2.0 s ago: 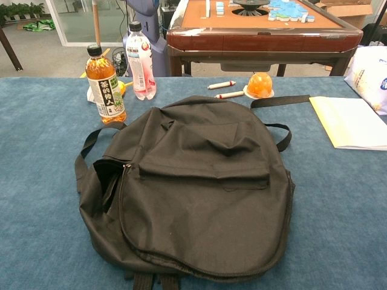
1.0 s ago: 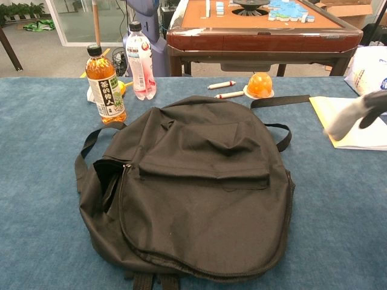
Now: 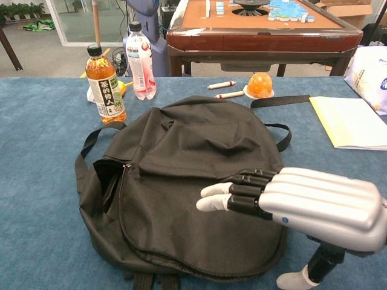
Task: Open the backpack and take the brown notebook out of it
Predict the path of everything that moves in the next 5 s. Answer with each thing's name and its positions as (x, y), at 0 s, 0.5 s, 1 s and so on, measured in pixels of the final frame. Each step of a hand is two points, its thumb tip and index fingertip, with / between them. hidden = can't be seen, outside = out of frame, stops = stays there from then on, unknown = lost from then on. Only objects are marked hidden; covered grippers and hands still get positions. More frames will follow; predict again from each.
black backpack: (187, 188) (187, 188) (187, 187) (185, 183) (185, 183) (186, 184) (186, 184) (186, 175) (186, 172) (187, 169) (188, 164)
left robot hand: outside outside outside outside outside outside outside outside (30, 162)/(40, 150) (85, 191)/(111, 175) (112, 204)/(155, 173)
right robot hand: (279, 282)/(198, 206) (254, 283)/(181, 209) (233, 261)/(171, 186) (223, 233)/(174, 166) (220, 222)/(178, 165) (215, 195)/(192, 174) (213, 137)/(202, 127) (220, 94)/(211, 83) (220, 81)/(211, 70) (219, 73)/(210, 62) (217, 63)/(208, 52)

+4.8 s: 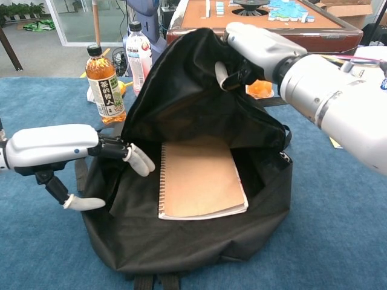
black backpack: (188, 165) (188, 164) (189, 164) (190, 164) (192, 165) (194, 167) (194, 166) (194, 166) (194, 166) (194, 162) (186, 153)
brown spiral notebook: (201, 178) (201, 178) (201, 178) (201, 178) (204, 177) (210, 176) (213, 173) (207, 172) (200, 172) (171, 162) (125, 136)
left robot hand: (103, 203)/(146, 173) (125, 206)/(169, 172) (139, 209)/(186, 174) (151, 210)/(200, 176) (162, 210)/(208, 176) (172, 209)/(205, 184) (183, 196)/(201, 190) (172, 181)/(192, 183) (163, 168)/(183, 176) (139, 136)/(157, 152) (95, 86)/(112, 114)
right robot hand: (219, 64)/(210, 53) (215, 60)/(206, 50) (218, 61)/(209, 51) (220, 62)/(211, 52) (222, 65)/(212, 54) (221, 67)/(212, 57) (219, 65)/(210, 54) (223, 64)/(214, 53) (227, 63)/(218, 53) (231, 66)/(222, 56) (233, 69)/(225, 58)

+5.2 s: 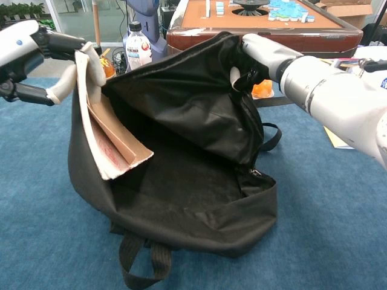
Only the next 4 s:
black backpack: (178, 148) (169, 168) (163, 157) (162, 176) (162, 184) (162, 186) (162, 187) stops
brown spiral notebook: (108, 123) (116, 110) (80, 76) (77, 65) (68, 55) (79, 77) (91, 118) (101, 159) (103, 167)
left robot hand: (76, 68)/(95, 100) (78, 46)/(99, 62) (41, 0)/(64, 3) (38, 0)/(62, 1) (30, 0)/(55, 0) (55, 24)/(76, 17) (93, 83)/(110, 59) (56, 100)/(75, 60) outside
right robot hand: (235, 69)/(226, 59) (218, 82)/(209, 71) (217, 95)/(209, 85) (203, 102)/(193, 91) (190, 168)/(158, 115) (236, 161)/(190, 77) (312, 107)/(276, 19) (375, 92)/(346, 9) outside

